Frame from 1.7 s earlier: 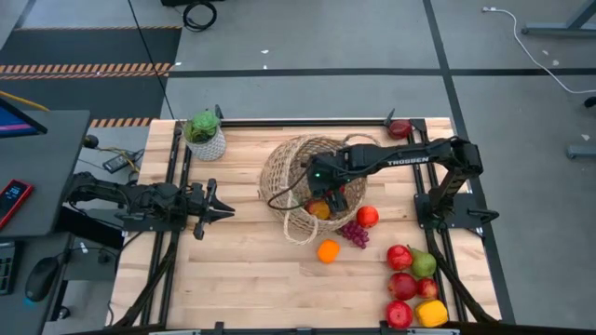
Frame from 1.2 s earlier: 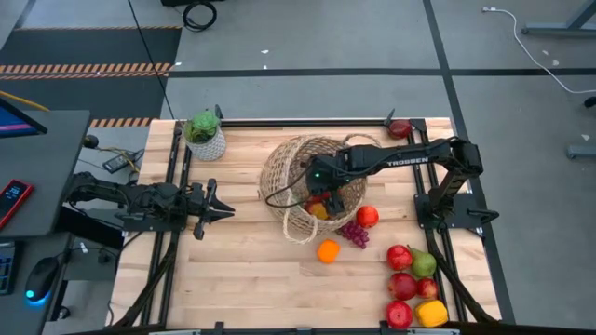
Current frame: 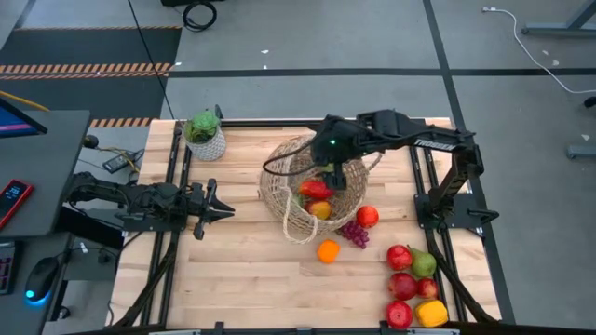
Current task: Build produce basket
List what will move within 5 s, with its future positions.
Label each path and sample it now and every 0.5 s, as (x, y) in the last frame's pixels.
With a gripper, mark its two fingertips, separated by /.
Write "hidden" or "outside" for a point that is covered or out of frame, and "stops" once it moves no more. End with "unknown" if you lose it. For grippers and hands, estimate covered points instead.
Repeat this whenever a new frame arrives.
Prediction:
robot's right gripper: (317, 175)/(316, 149) (323, 155)/(330, 131) (341, 126)/(356, 108) (365, 112)/(385, 99) (372, 103)/(392, 91) (380, 117)/(399, 106) (381, 127)/(400, 118) (384, 131)/(400, 118) (366, 112)/(381, 102) (348, 123)/(355, 106) (340, 167)/(345, 146)

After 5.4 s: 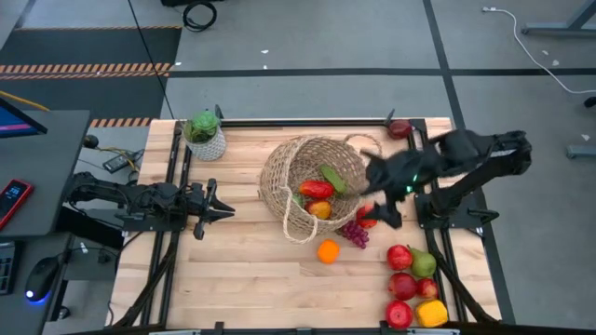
orange fruit: (328, 251) (328, 251) (328, 251) (328, 251) (328, 251) (328, 251) (328, 251) (327, 250) (331, 249) (338, 252) (350, 261)
robot's right gripper: (361, 220)/(362, 198) (376, 259)/(370, 233) (366, 299)/(352, 275) (335, 294)/(319, 277) (329, 272)/(312, 258) (333, 271)/(312, 258) (340, 268)/(319, 259) (336, 257)/(314, 250) (342, 253)/(322, 247) (346, 257)/(330, 250) (353, 280)/(339, 263)

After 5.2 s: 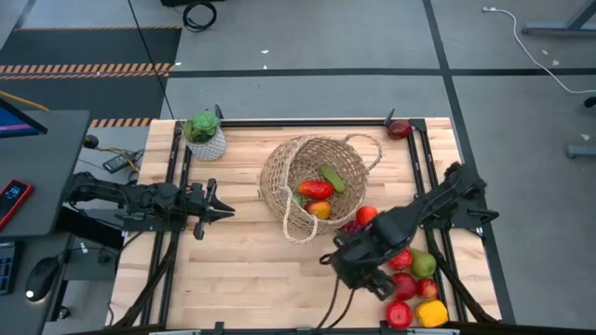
orange fruit: (355, 265) (370, 272) (362, 257) (340, 229) (333, 203) (326, 195) (318, 161) (315, 160) (314, 168) (314, 171) (315, 174)
robot's right gripper: (365, 288)/(351, 270) (379, 296)/(360, 277) (365, 281)/(347, 258) (333, 247)/(323, 219) (323, 207)/(320, 188) (316, 206)/(314, 186) (303, 167)/(313, 146) (293, 155)/(301, 152) (311, 181)/(318, 164) (320, 184)/(318, 164) (315, 182)/(312, 164)

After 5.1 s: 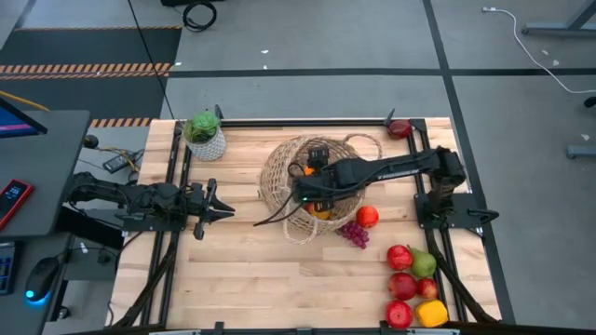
orange fruit: (315, 175) (311, 185) (311, 189) (312, 190) stops
robot's right gripper: (313, 183)/(311, 165) (313, 193)/(313, 174) (317, 200)/(315, 181) (316, 194)/(314, 169) (310, 172)/(315, 144) (322, 209)/(316, 180) (369, 268)/(354, 238) (388, 282)/(373, 253) (391, 281)/(381, 256) (416, 317)/(397, 294) outside/(391, 317)

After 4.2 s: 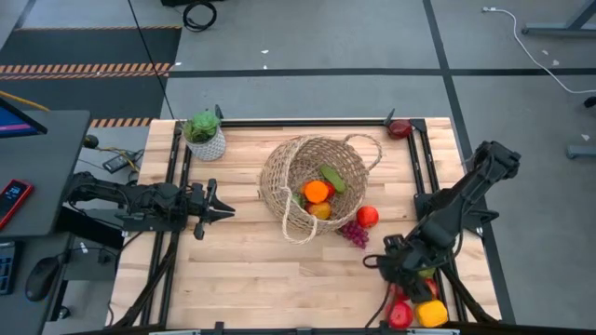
red bell pepper: (399, 315) (399, 315) (399, 315) (397, 311) (395, 304) (392, 298) (382, 275) (355, 256) (329, 237) (295, 164) (281, 114)
large red apple: hidden hidden (399, 257) (400, 255) (400, 252) (400, 248) (398, 236) (397, 237) (397, 237) (390, 236) (386, 237)
dark red pomegranate: (402, 286) (402, 286) (402, 286) (402, 283) (402, 279) (401, 274) (397, 262) stops
green pear: (423, 263) (423, 263) (423, 263) (423, 263) (423, 262) (423, 261) (421, 251) stops
robot's right gripper: (405, 295)/(394, 271) (415, 330)/(394, 308) outside/(391, 319) (413, 332)/(386, 318) (408, 322)/(383, 308) (398, 311)/(376, 296) (389, 293)/(371, 275) (373, 279)/(358, 256) (326, 255)/(319, 221) (277, 162)/(288, 138) (276, 116)/(281, 101)

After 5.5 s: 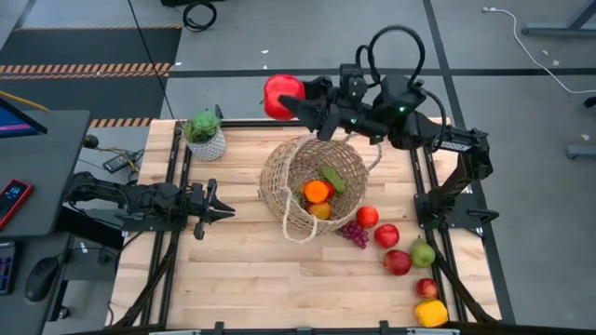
red bell pepper: (284, 97) (291, 85) (300, 70) (297, 79) (287, 104) (291, 122) (304, 161) (310, 182) (310, 184) (319, 206) (339, 205)
robot's right gripper: (280, 97)/(282, 82) (277, 98)/(298, 63) (280, 85)/(306, 53) (292, 64)/(306, 73) (277, 91)/(280, 98) (284, 107)/(288, 113) (291, 160)/(308, 161) (301, 182)/(324, 177) (296, 187)/(319, 180) (301, 175)/(324, 171) (293, 161)/(315, 161)

